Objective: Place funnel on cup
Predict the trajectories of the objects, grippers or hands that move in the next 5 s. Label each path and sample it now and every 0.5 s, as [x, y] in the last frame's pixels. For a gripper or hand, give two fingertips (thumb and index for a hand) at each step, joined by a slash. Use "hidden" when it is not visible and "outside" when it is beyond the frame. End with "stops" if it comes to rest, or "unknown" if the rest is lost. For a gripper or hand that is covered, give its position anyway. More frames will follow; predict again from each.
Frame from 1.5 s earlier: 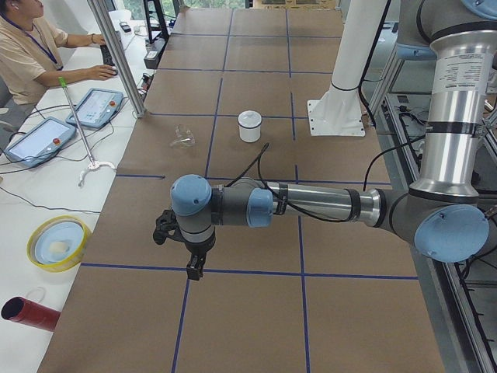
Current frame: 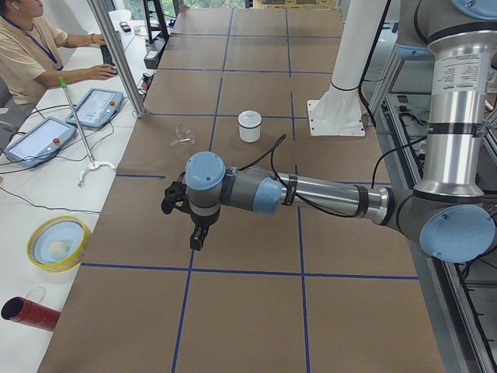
white round lid: [249, 118] [249, 118] [249, 118] [249, 118] [249, 118] [249, 118] [249, 118] [249, 118] [248, 119] [243, 122] [237, 124]
robot's left gripper: [200, 244]/[210, 218] [216, 186]/[219, 164] [228, 138]/[227, 121] [248, 123]/[244, 109] [253, 121]/[250, 109] [254, 120]/[252, 110] [254, 120]/[252, 112] [252, 120]/[250, 113] [252, 119]/[250, 114] [251, 115]/[250, 110] [239, 109]/[238, 104]

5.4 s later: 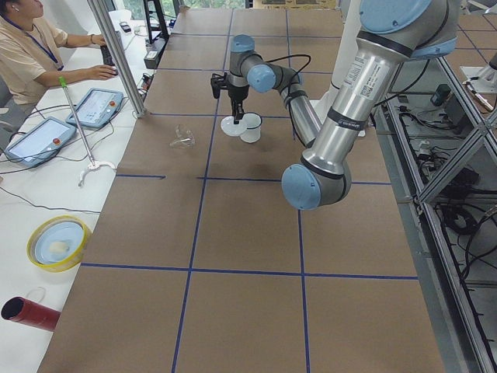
white round lid: [233, 126] [240, 138] [246, 150] [252, 162] stops
robot's left gripper: [236, 123]/[235, 118] [239, 151]/[238, 145] [249, 158]/[248, 152] [254, 161]/[252, 154] [245, 156]/[240, 142] [224, 148]/[216, 133] [207, 133]/[193, 120] [186, 130]/[168, 119] [183, 130]/[165, 121] [185, 132]/[168, 124] [178, 132]/[167, 126]

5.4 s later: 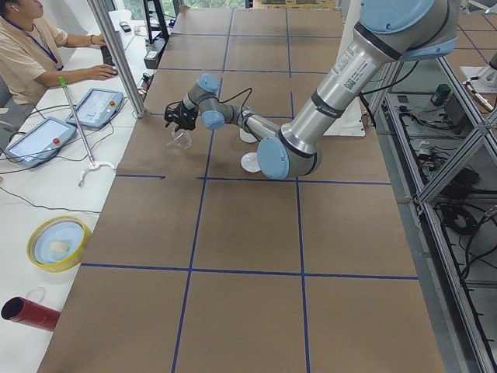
clear funnel: [180, 138] [180, 140] [182, 138] [191, 127] [201, 117] [220, 111] [245, 108] [250, 108] [253, 111] [255, 114] [253, 116]
human hand on the left: [102, 43]/[107, 42] [102, 43]/[107, 42] [102, 43]/[107, 42] [102, 43]/[107, 42] [102, 43]/[107, 42] [91, 39]/[96, 40] [75, 34]/[78, 38] [47, 23]/[47, 15] [48, 24]/[49, 16] [49, 26]/[50, 17] [47, 27]/[45, 19]
robot's left gripper: [176, 132]/[167, 128] [176, 135]/[167, 131] [172, 134]/[170, 133] [171, 125]/[170, 125] [185, 109]/[184, 108] [215, 102]/[214, 102] [238, 102]/[238, 101] [243, 102]/[242, 102] [247, 106]/[247, 106] stops

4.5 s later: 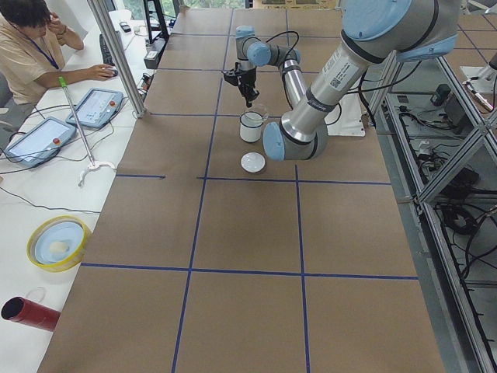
human hand on the left: [49, 26]/[50, 17] [47, 27]/[45, 19] [46, 26]/[42, 20] [45, 23]/[41, 16] [44, 20]/[40, 11] [43, 19]/[38, 9] [42, 18]/[38, 9] [43, 19]/[40, 10] [45, 22]/[42, 14] [48, 33]/[49, 32] [52, 45]/[55, 50]
human hand on the right: [107, 67]/[114, 68] [107, 67]/[114, 68] [107, 67]/[114, 68] [107, 67]/[114, 68] [107, 67]/[114, 68] [107, 67]/[114, 68] [107, 67]/[114, 68] [107, 67]/[114, 68] [105, 67]/[111, 67] [87, 60]/[93, 61] [69, 53]/[75, 55]
robot's left gripper: [250, 108]/[249, 108] [248, 109]/[248, 109] [247, 111]/[246, 111] [246, 112]/[245, 111] [247, 112]/[240, 104] [235, 108]/[229, 97] [209, 123]/[208, 108] [178, 171]/[184, 152] [162, 233]/[172, 207] [179, 256]/[189, 228] [188, 258]/[198, 230]

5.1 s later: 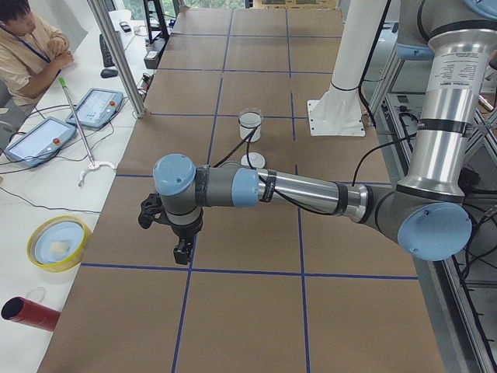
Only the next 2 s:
human hand on the left: [53, 47]/[57, 54] [45, 44]/[45, 43] [38, 41]/[34, 33] [40, 37]/[37, 29] [43, 34]/[40, 25]
human hand on the right: [65, 52]/[71, 54] [46, 46]/[55, 44] [27, 39]/[38, 35] [24, 40]/[31, 35] [21, 42]/[25, 35]
robot's left gripper: [188, 259]/[198, 231] [186, 262]/[196, 233] [187, 262]/[196, 234] [189, 265]/[198, 236] [192, 277]/[199, 248]

